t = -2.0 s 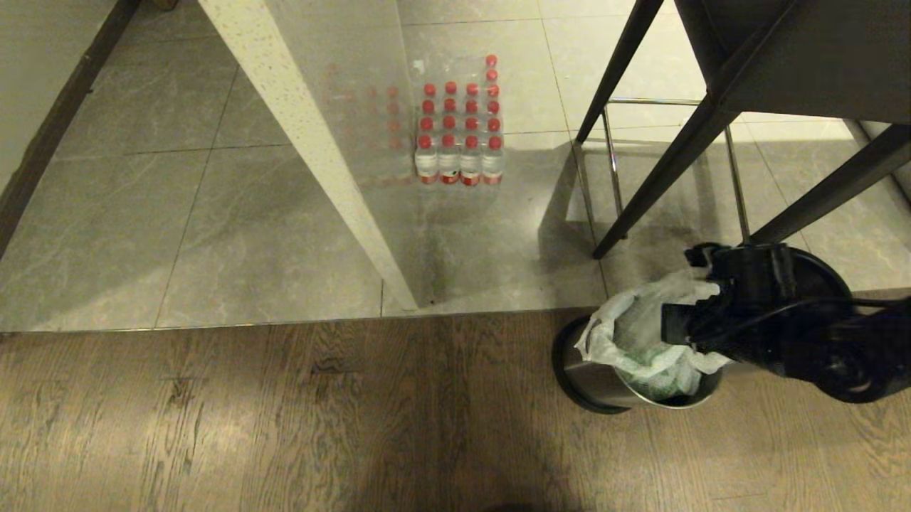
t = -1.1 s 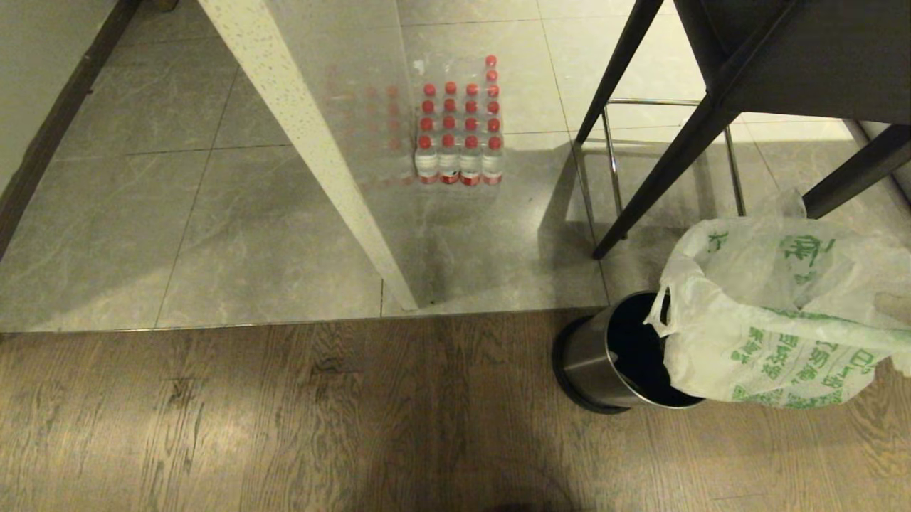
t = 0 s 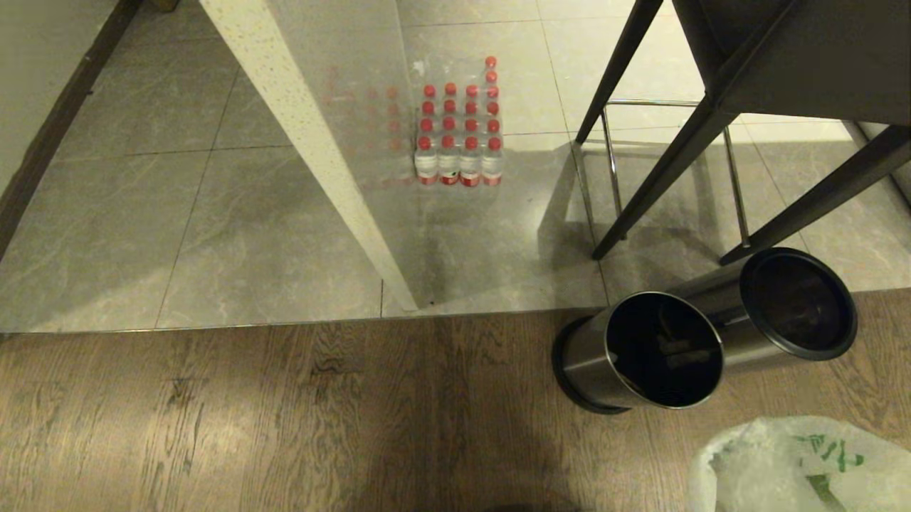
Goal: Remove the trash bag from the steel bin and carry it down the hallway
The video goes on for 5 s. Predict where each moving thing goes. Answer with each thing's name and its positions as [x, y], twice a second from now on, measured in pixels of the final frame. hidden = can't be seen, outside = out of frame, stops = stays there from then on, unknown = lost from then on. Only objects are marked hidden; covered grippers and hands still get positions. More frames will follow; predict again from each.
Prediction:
white plastic trash bag with green print: [801, 472] [787, 447] [786, 454] [786, 461] [789, 466] [785, 469] [790, 474] [798, 481] [806, 488] [811, 492] [816, 493]

